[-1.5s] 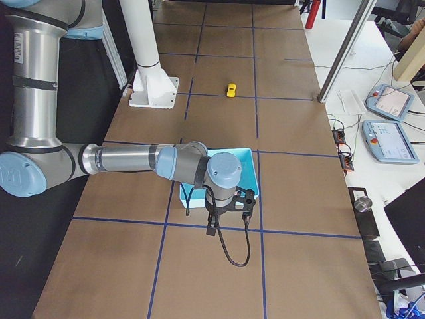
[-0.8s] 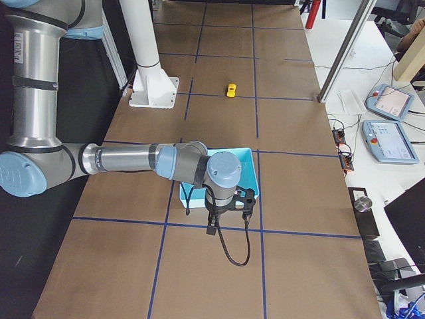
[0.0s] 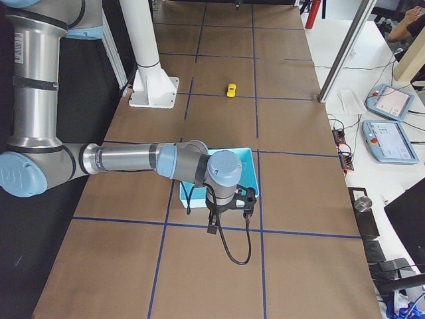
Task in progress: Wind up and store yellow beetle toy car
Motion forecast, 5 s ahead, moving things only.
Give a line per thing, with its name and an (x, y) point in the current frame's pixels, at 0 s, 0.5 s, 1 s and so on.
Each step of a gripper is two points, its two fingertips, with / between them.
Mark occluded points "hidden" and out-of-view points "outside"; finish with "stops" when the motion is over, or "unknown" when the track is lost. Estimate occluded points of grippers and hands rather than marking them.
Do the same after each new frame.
robot's left gripper: (239, 13)/(236, 18) (242, 27)/(235, 30) (237, 47)/(226, 48) (231, 68)/(218, 67) (229, 77)/(215, 77) (231, 85)/(216, 84) (233, 91)/(218, 90) (235, 96)/(221, 95) (235, 97)/(223, 97) (232, 99)/(225, 98) (230, 101)/(222, 100)

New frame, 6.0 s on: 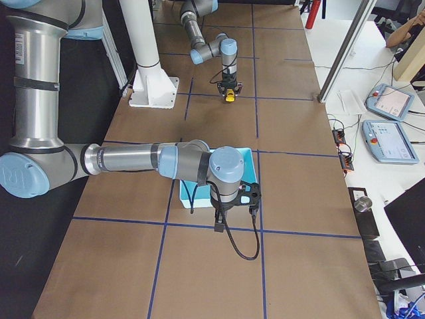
yellow beetle toy car: (230, 95) (229, 95) (229, 94) (229, 92) (228, 90) (229, 88) (230, 86) (230, 90) (229, 106) (227, 123) hidden
robot's left gripper: (232, 103)/(224, 103) (231, 103)/(223, 103) (231, 103)/(223, 102) (231, 100)/(223, 100) (230, 99)/(222, 99) (230, 96)/(222, 96) (231, 94)/(224, 94) (232, 92)/(224, 92) (235, 91)/(221, 91) stops
robot's right gripper: (223, 201)/(220, 226) (223, 201)/(220, 226) (223, 201)/(220, 225) (223, 200)/(220, 225) (224, 199)/(221, 224) (225, 198)/(222, 222) (226, 195)/(224, 220) stops

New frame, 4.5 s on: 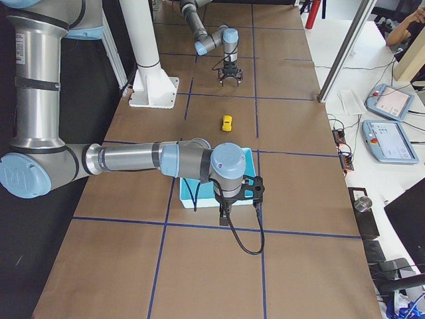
yellow beetle toy car: (227, 123) hidden hidden hidden hidden (224, 149) stops
robot's left gripper: (235, 91)/(221, 91) (235, 91)/(221, 90) (236, 86)/(222, 86) (248, 72)/(235, 74) (255, 65)/(242, 68) (257, 59)/(245, 62) (255, 40)/(246, 43) (249, 24)/(242, 29) (243, 9)/(239, 13) (240, 5)/(239, 9) (238, 3)/(237, 8)
robot's right gripper: (227, 195)/(225, 219) (228, 195)/(227, 219) (228, 195)/(227, 219) (228, 195)/(227, 219) (229, 191)/(229, 215) (236, 157)/(244, 175) (227, 133)/(240, 146) (222, 133)/(239, 140) (220, 139)/(237, 143) (218, 143)/(235, 146) (216, 145)/(233, 147)

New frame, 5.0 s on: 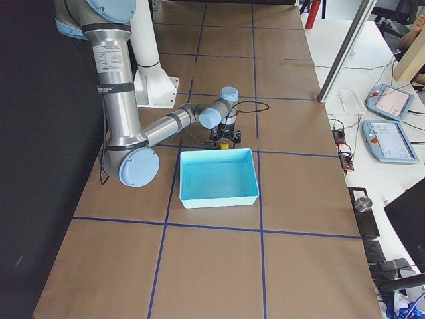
yellow beetle toy car: (224, 149) (224, 148) (224, 141) (225, 139) (225, 147) (219, 175) (216, 184) stops
robot's right gripper: (216, 145)/(233, 147) (216, 148)/(231, 150) (220, 149)/(228, 150) (221, 129)/(229, 130) (220, 146)/(229, 147) (213, 178)/(223, 179) (212, 183)/(221, 184) (211, 181)/(220, 182) (212, 180)/(221, 181) (210, 176)/(225, 177) (212, 164)/(231, 167)

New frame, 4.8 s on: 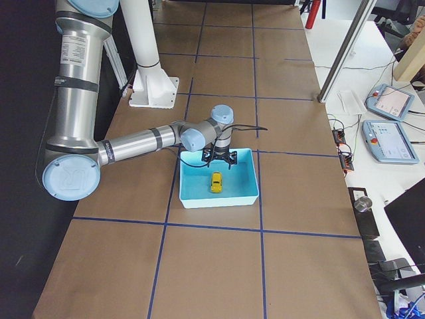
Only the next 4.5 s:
robot's right gripper: (210, 167)/(229, 169) (214, 168)/(233, 177) (205, 187)/(212, 210) (209, 208)/(206, 233) (210, 211)/(206, 237) (216, 217)/(214, 242) (220, 217)/(220, 243) (223, 216)/(225, 242) stops

